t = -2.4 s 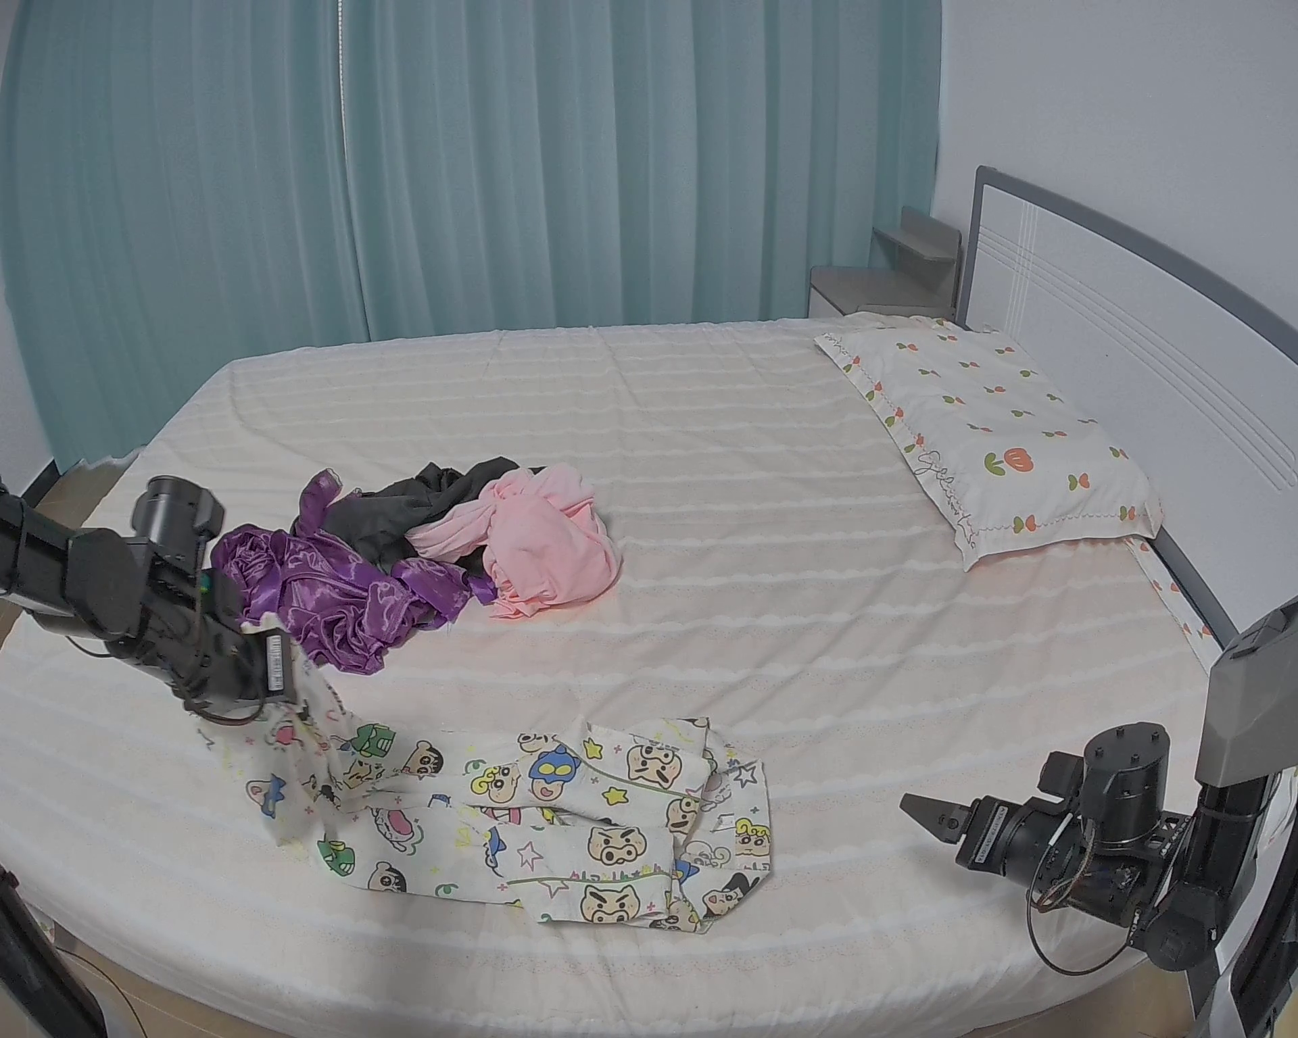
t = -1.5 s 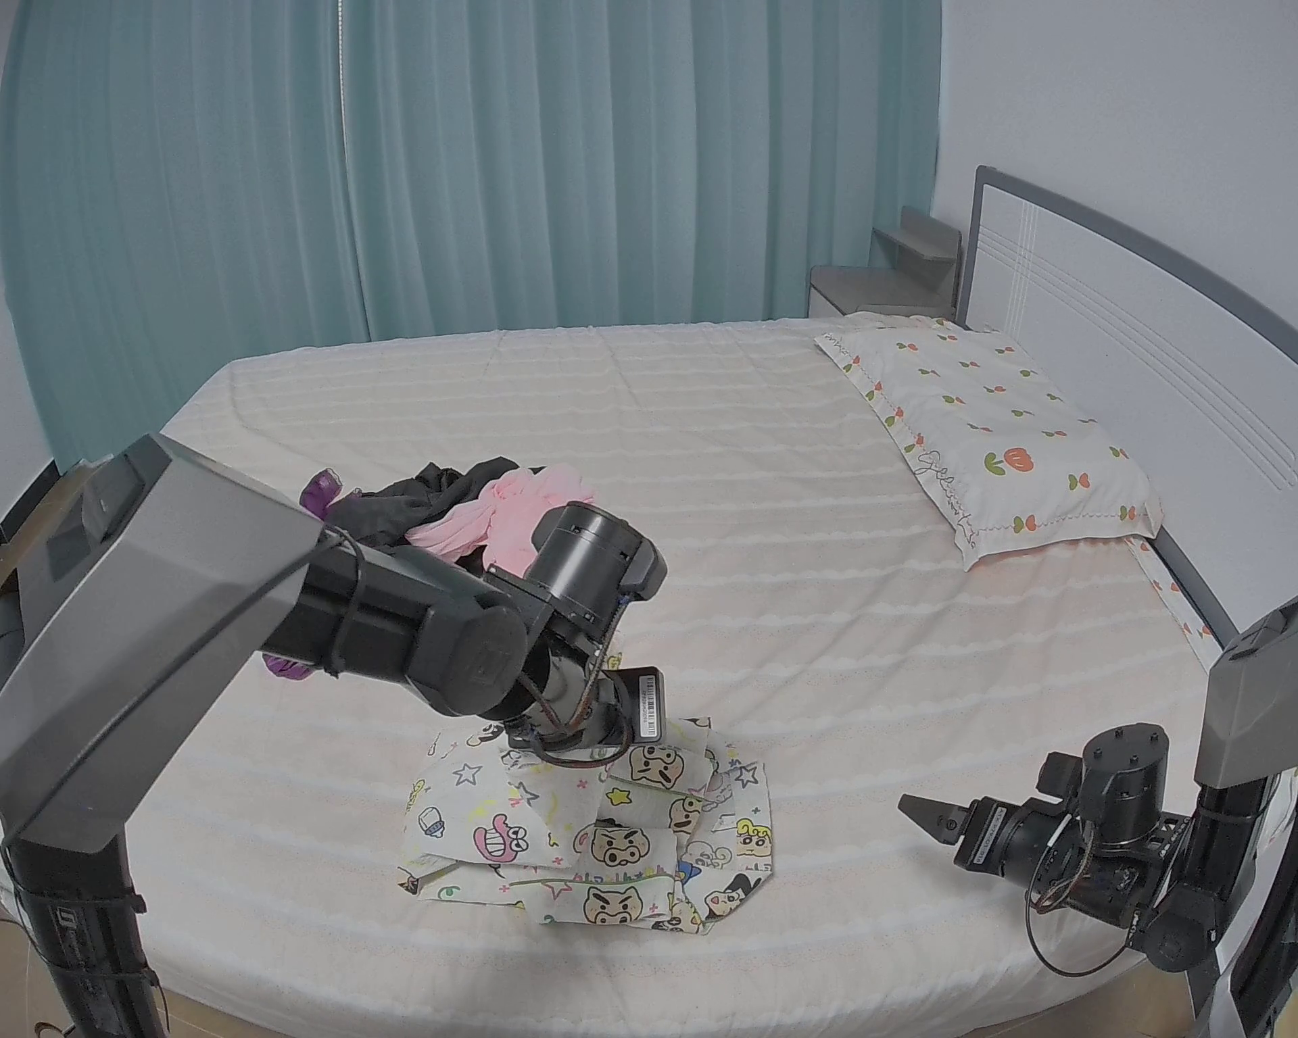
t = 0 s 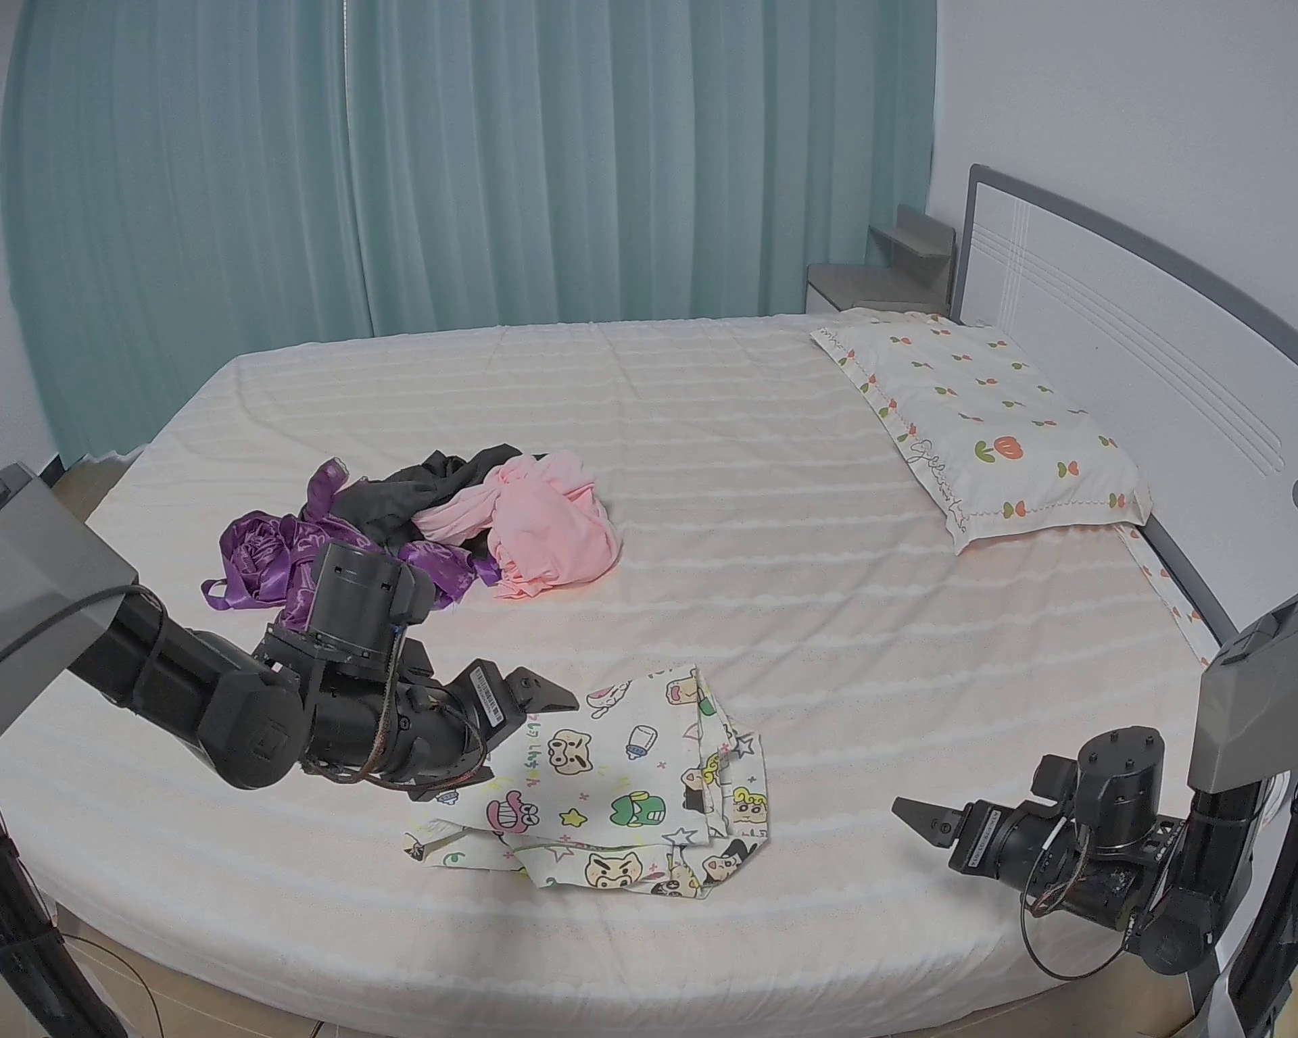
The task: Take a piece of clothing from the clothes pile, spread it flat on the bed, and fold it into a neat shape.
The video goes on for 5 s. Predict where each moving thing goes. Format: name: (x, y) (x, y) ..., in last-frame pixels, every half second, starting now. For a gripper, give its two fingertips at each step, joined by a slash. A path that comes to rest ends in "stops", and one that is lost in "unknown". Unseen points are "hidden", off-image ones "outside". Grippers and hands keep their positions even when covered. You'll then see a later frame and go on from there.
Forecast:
white cartoon-print garment: (604, 789) (618, 780) (677, 777) (695, 785) (696, 787) stops
robot's left gripper: (491, 768)/(570, 701) (469, 767)/(539, 697) (454, 769)/(521, 697) (457, 770)/(520, 697) (455, 772)/(518, 701) (453, 774)/(516, 703) (453, 775)/(516, 704) (454, 779)/(516, 708) (461, 781)/(521, 713) (463, 796)/(524, 729) (462, 796)/(522, 730)
robot's right gripper: (900, 800)/(972, 818) (868, 787)/(941, 803) (833, 774)/(908, 784) (795, 782)/(868, 789) (793, 805)/(831, 806) (833, 806)/(836, 806) (866, 831)/(870, 831) (837, 796)/(907, 796) (795, 661)/(864, 675) (773, 684)/(834, 695) (808, 686)/(811, 686)

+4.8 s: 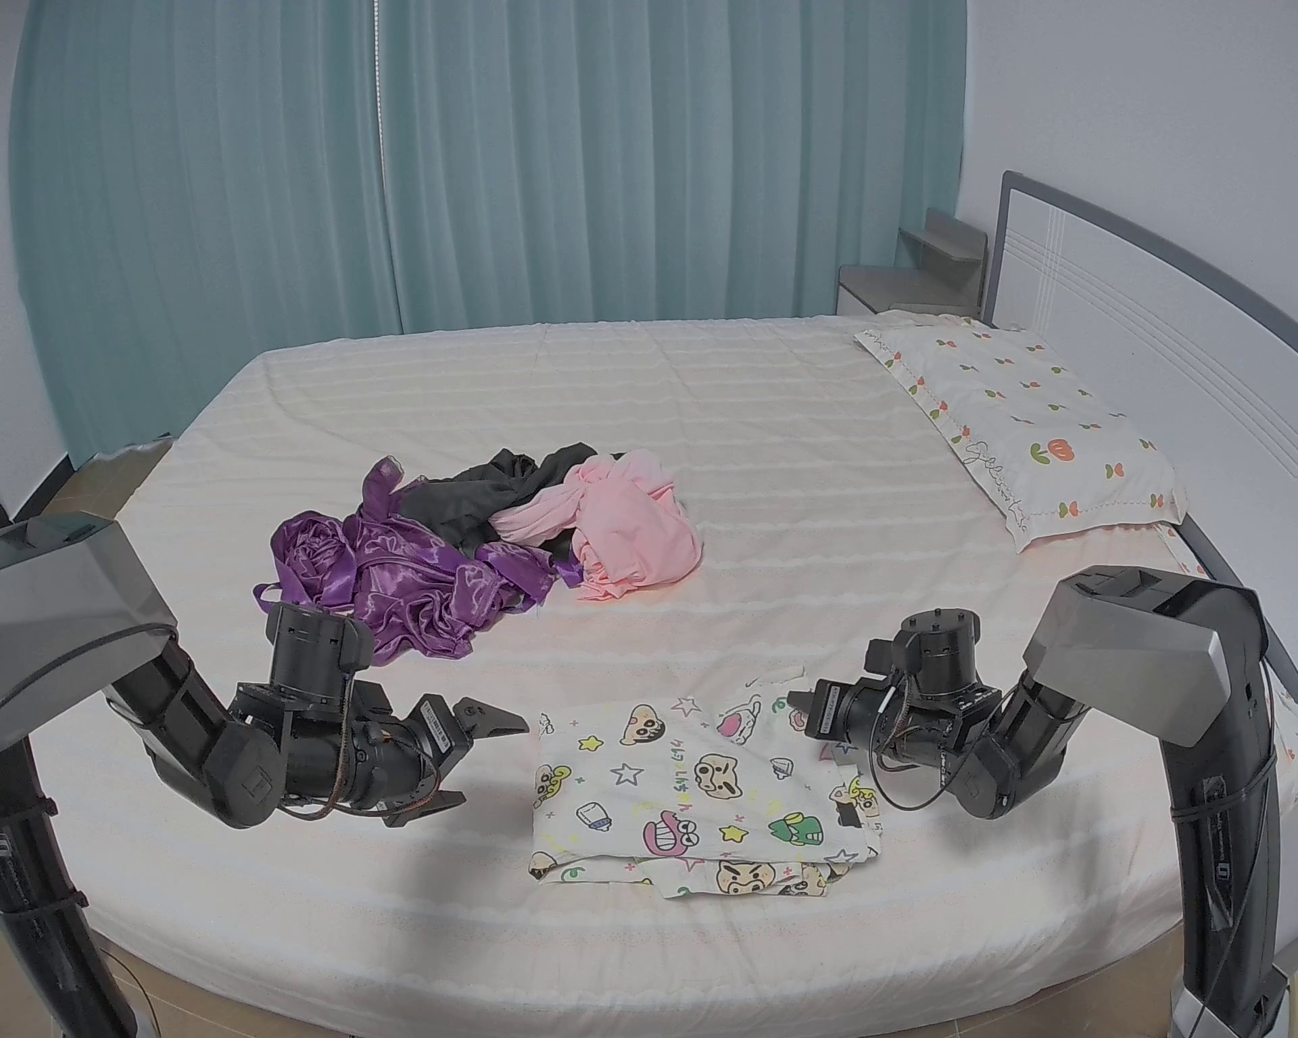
robot's left gripper: (463, 795)/(523, 729) (462, 798)/(522, 731) (463, 799)/(523, 733) (475, 791)/(542, 731) (536, 775)/(618, 745) (580, 787)/(619, 776) (591, 784)/(598, 782) (587, 781)/(594, 778) (569, 784)/(576, 781) (559, 787)/(566, 785) (558, 790)/(565, 787)
robot's right gripper: (796, 693)/(800, 694) (832, 685)/(836, 685) (847, 685)/(854, 687) (835, 721)/(900, 738) (793, 780)/(861, 788) (780, 783)/(828, 788) (800, 783)/(805, 784) stops

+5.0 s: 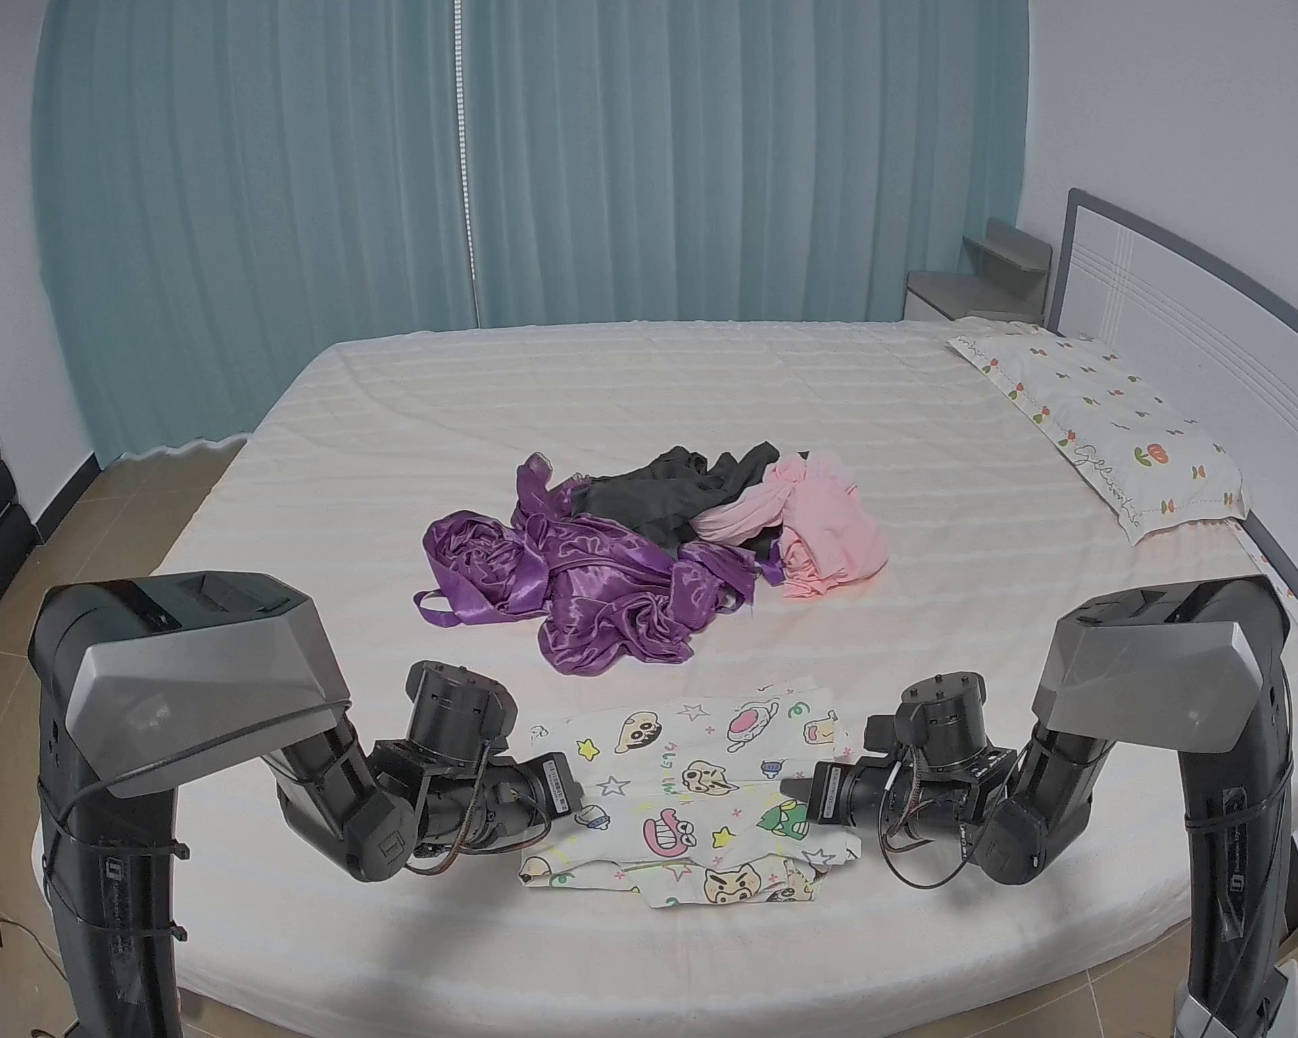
robot's left gripper: (558, 790)/(565, 787) (512, 808)/(593, 779) (478, 804)/(539, 753) (464, 803)/(523, 749) (464, 802)/(522, 749) (463, 803)/(522, 750) (464, 805)/(523, 752) (462, 807)/(521, 754) (463, 807)/(522, 754) (435, 772)/(496, 720) (282, 694)/(359, 661)
robot's right gripper: (796, 780)/(802, 780) (776, 801)/(849, 809) (779, 844)/(855, 844) (813, 860)/(817, 859) (826, 876)/(853, 873) (809, 751)/(885, 758) (768, 718)/(836, 729) (815, 718)/(819, 719) (818, 716)/(842, 722) (873, 651)/(947, 674) (1057, 639)/(1124, 661)

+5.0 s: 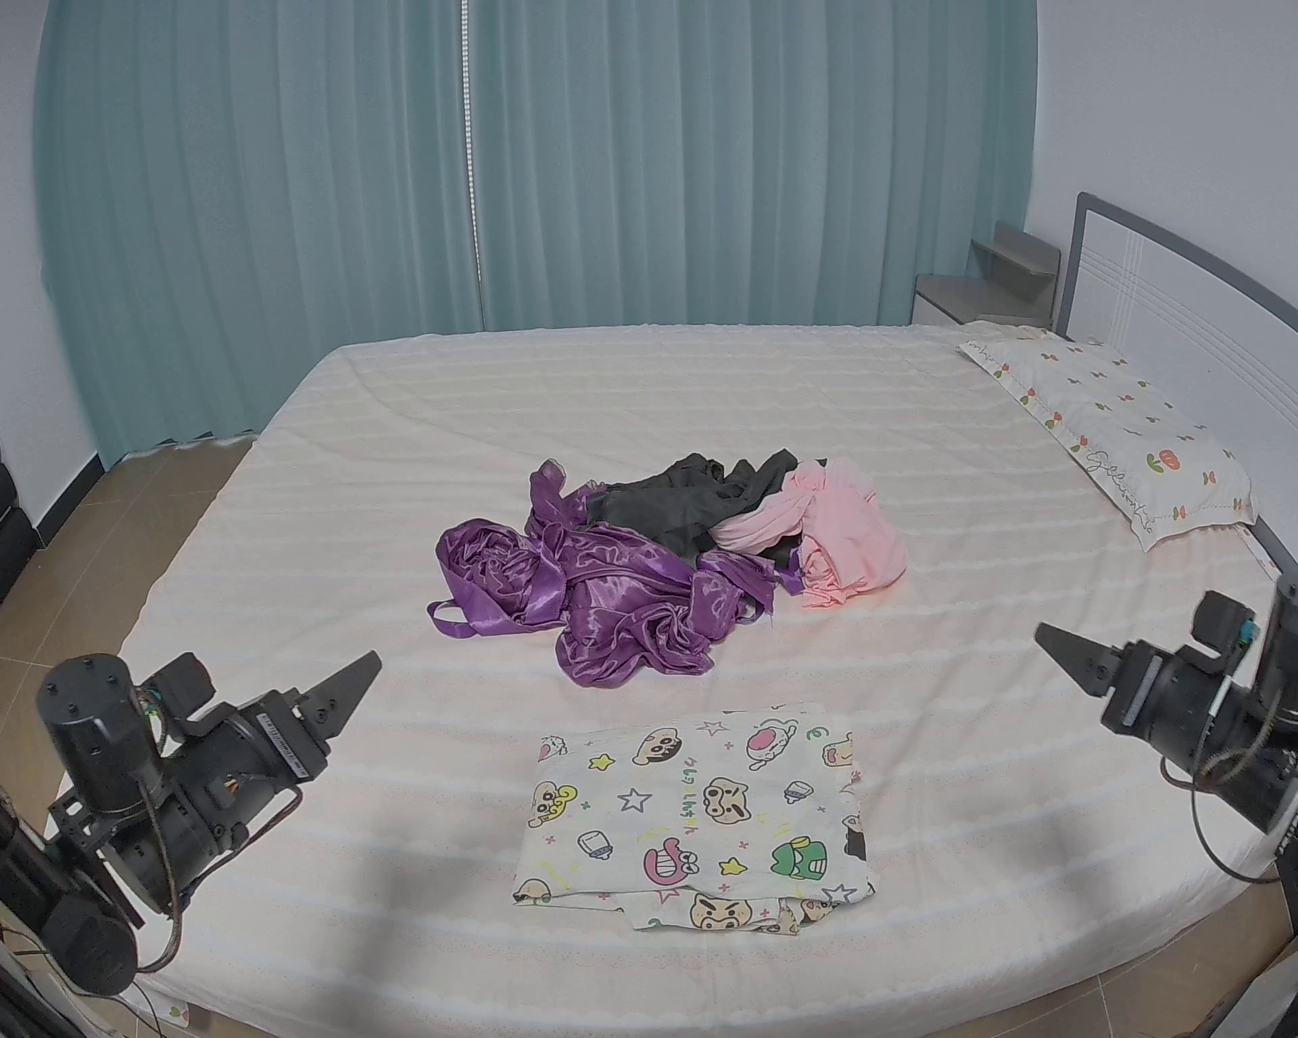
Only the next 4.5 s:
robot's left gripper: (282, 694)/(359, 661) (174, 709)/(263, 697) (73, 742)/(170, 766) outside/(84, 813) outside/(14, 808) outside/(70, 847) (29, 836)/(125, 889) (66, 856)/(157, 918) (58, 853)/(149, 909) unknown
robot's right gripper: (1057, 639)/(1124, 661) (1158, 767)/(1217, 758) (1223, 794)/(1287, 765) (1236, 857)/outside (1204, 893)/(1291, 825) (1209, 886)/(1284, 834) (1214, 881)/(1287, 829) stops

